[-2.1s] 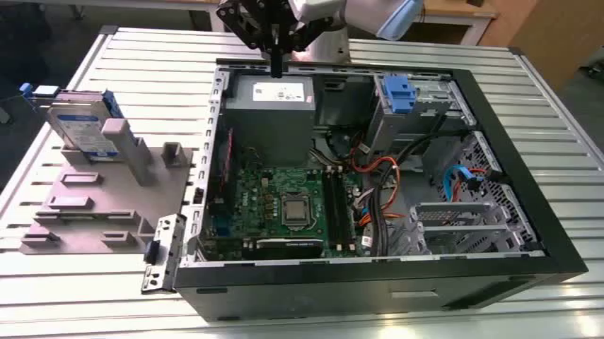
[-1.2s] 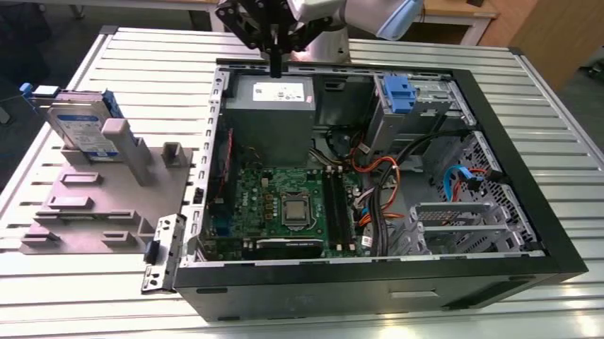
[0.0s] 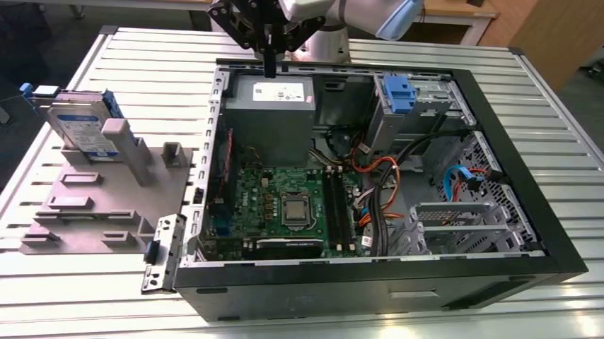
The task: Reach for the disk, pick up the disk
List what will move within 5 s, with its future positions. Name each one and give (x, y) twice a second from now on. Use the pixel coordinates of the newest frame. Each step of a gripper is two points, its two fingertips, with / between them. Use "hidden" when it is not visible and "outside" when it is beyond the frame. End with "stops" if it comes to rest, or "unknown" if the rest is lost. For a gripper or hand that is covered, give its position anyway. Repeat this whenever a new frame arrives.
gripper: (272, 82)/(271, 82) (271, 82)/(271, 82) (269, 82)/(269, 82) (267, 82)/(267, 82) (266, 82)/(265, 82) (264, 82)/(264, 82) (263, 82)/(263, 82) (260, 82)/(260, 82) (259, 82)/(259, 82) stops

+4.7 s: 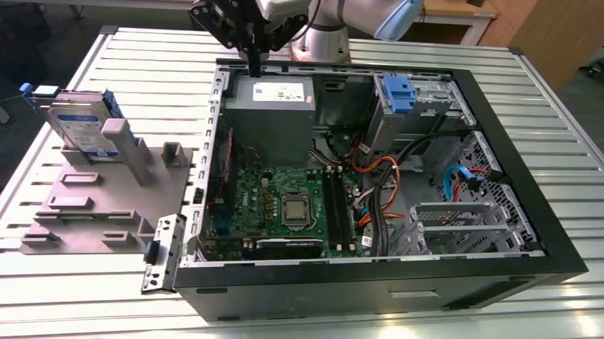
gripper: (257, 82)/(257, 82) (254, 82)/(254, 82) (252, 82)/(251, 82) (251, 82)/(250, 82) (248, 82)/(247, 82) (244, 82)/(244, 82) (243, 82)/(243, 82) (243, 82)/(243, 82) (241, 82)/(241, 82) (238, 82)/(237, 82) (234, 82)/(234, 82)

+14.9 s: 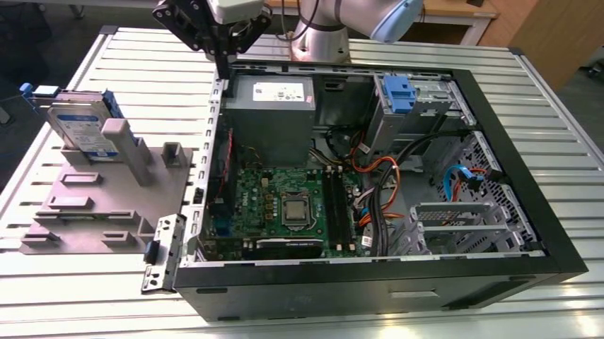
gripper: (228, 84)/(227, 84) (224, 85)/(224, 85) (215, 85)/(214, 85) (201, 85)/(200, 85) (185, 87)/(184, 87) (169, 88)/(168, 88) (155, 89)/(155, 89) (151, 89)/(151, 89) (151, 89)/(151, 89) (148, 90)/(147, 90) (142, 90)/(141, 90)

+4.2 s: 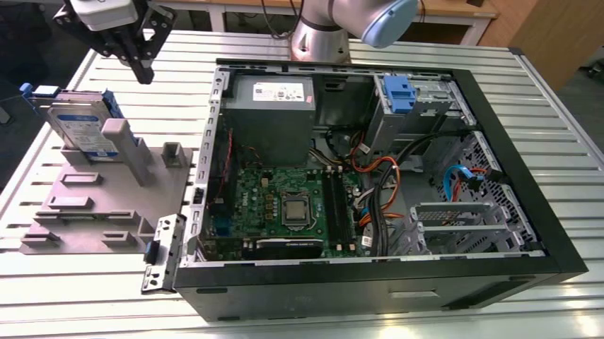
gripper: (150, 89)/(150, 89) (145, 90)/(145, 90) (140, 90)/(139, 90) (134, 91)/(133, 91) (130, 91)/(129, 91) (129, 91)/(129, 91) (121, 92)/(121, 92) (119, 92)/(118, 92) (115, 92)/(115, 92) (101, 93)/(101, 93) (89, 94)/(88, 94)

